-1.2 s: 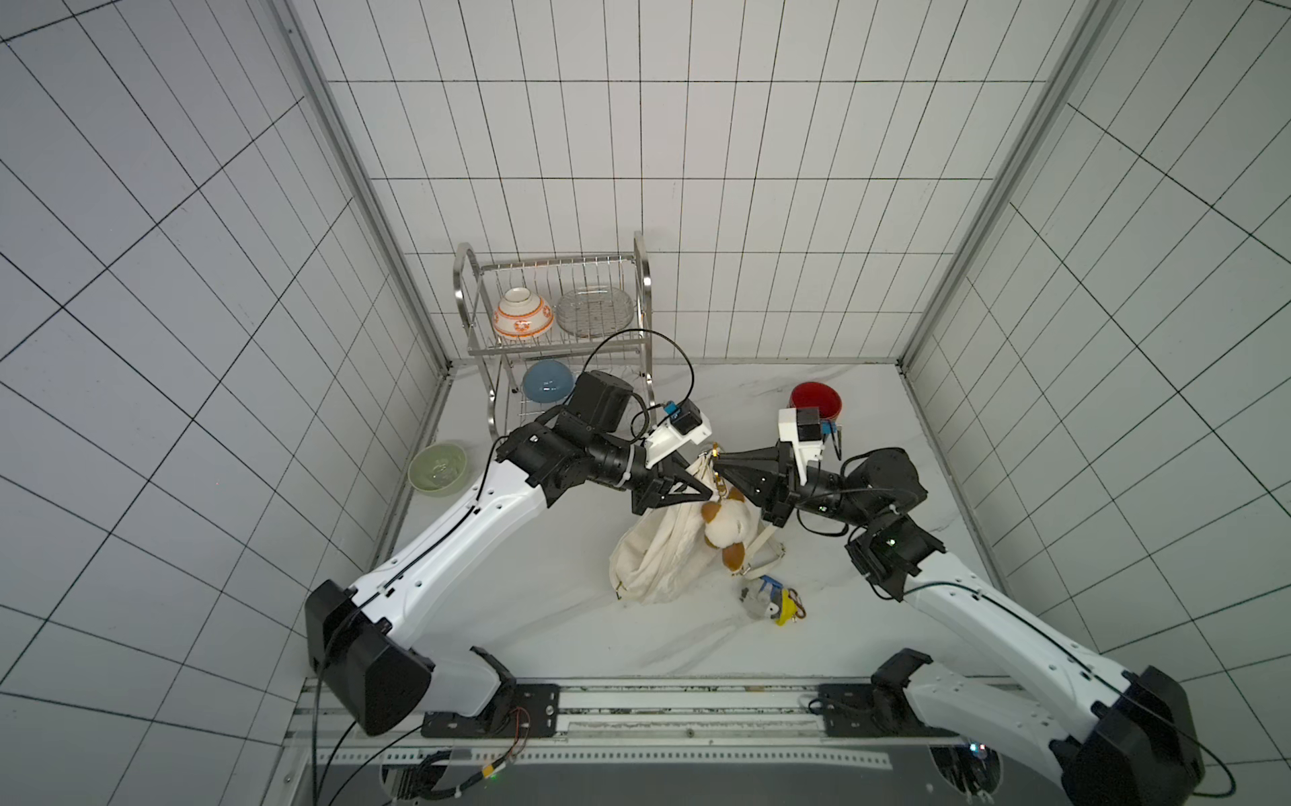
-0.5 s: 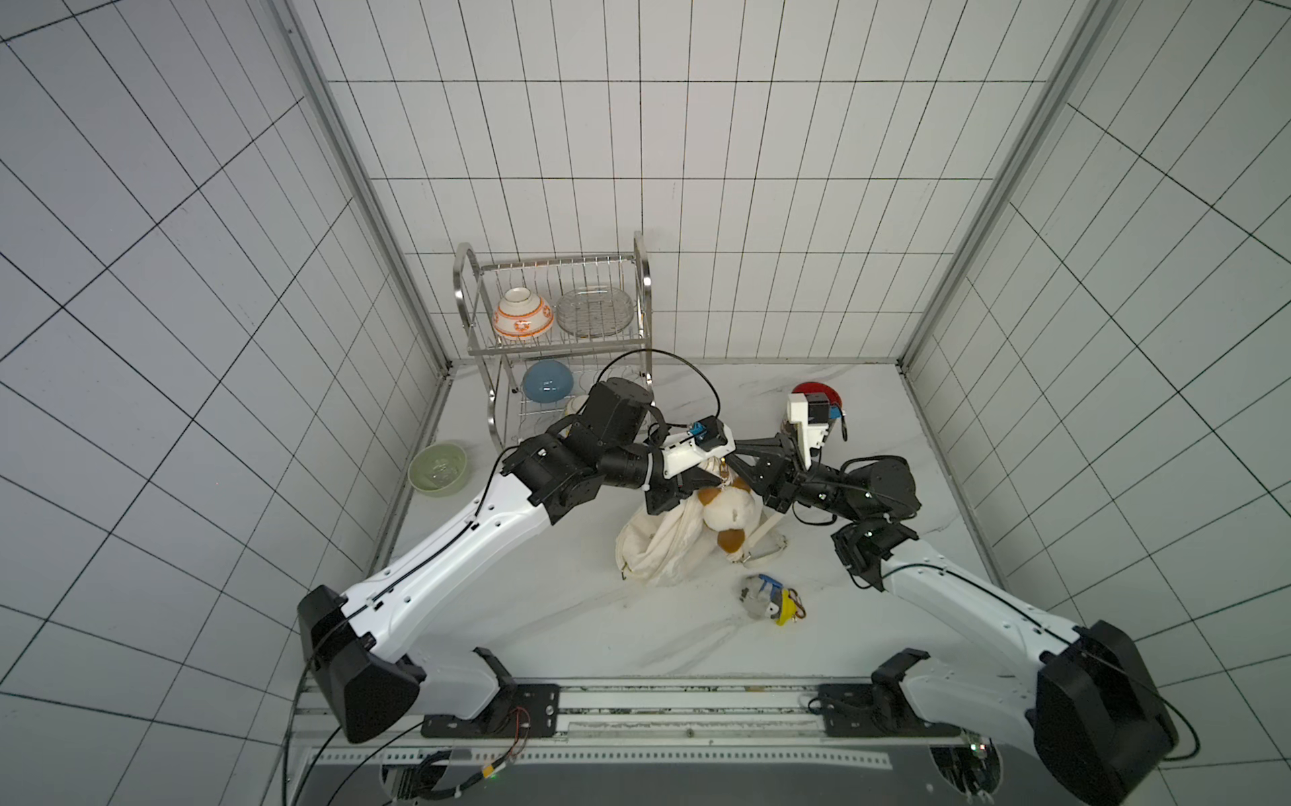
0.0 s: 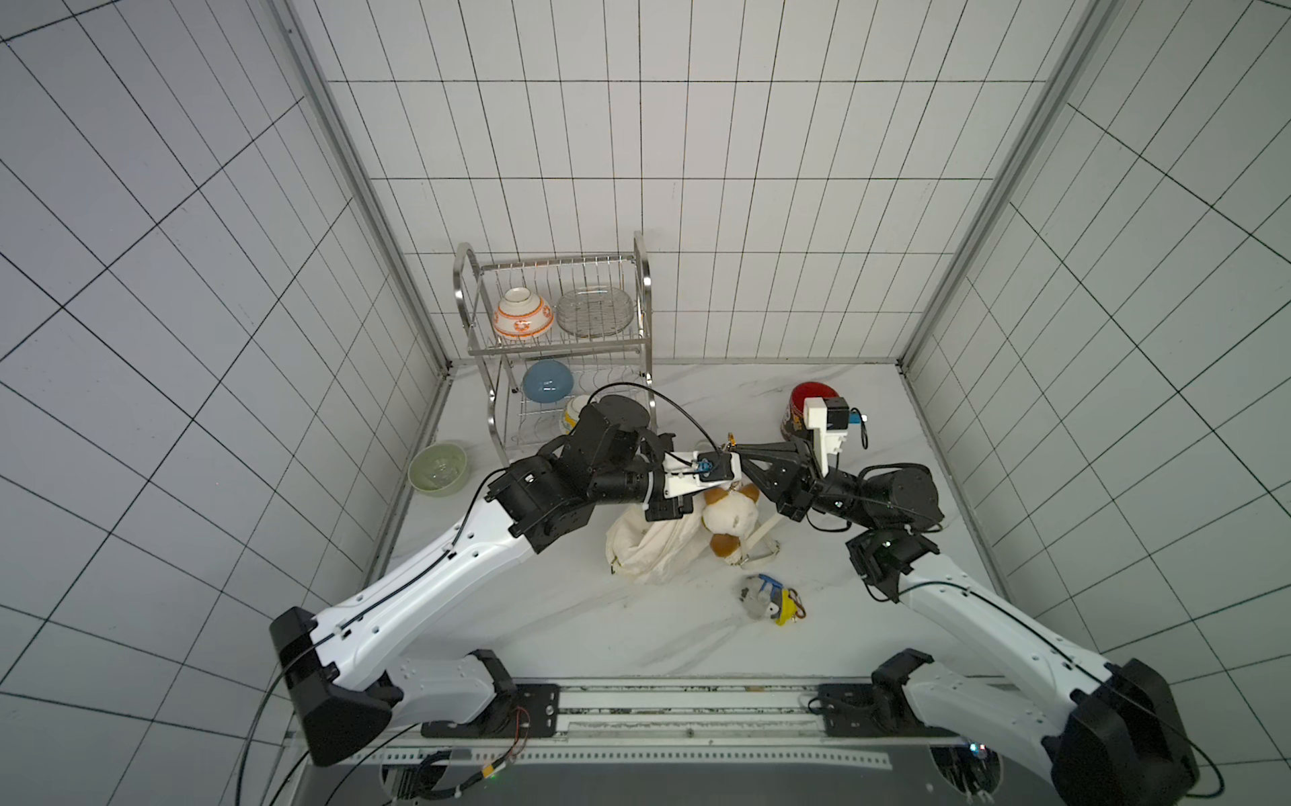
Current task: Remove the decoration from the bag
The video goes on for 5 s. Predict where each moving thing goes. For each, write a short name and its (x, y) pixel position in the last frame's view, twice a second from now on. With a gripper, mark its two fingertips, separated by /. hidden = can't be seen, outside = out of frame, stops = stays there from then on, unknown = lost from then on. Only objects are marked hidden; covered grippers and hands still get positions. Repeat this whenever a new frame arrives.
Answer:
brown and white plush keychain: (730, 520) (738, 522) (732, 527) (728, 527) (728, 503) (736, 491) (755, 529) (761, 552) (746, 550) (738, 558) (730, 566)
robot's left gripper: (719, 475)/(719, 480) (727, 477)/(728, 482) (713, 464)/(714, 469) (727, 483)/(727, 487) (720, 470)/(721, 474) (699, 436)/(701, 440) (677, 487)/(678, 490) (685, 496)/(689, 501) (730, 509)/(733, 513) (719, 500)/(722, 504) (618, 487)/(655, 509)
robot's right gripper: (735, 448)/(735, 446) (745, 454)/(745, 451) (727, 478)/(728, 473) (720, 467)/(722, 462) (722, 442)/(723, 439) (756, 434)/(757, 430) (763, 459)/(765, 456) (752, 538)/(763, 530) (734, 525)/(744, 513) (739, 503)/(753, 490) (824, 484)/(874, 489)

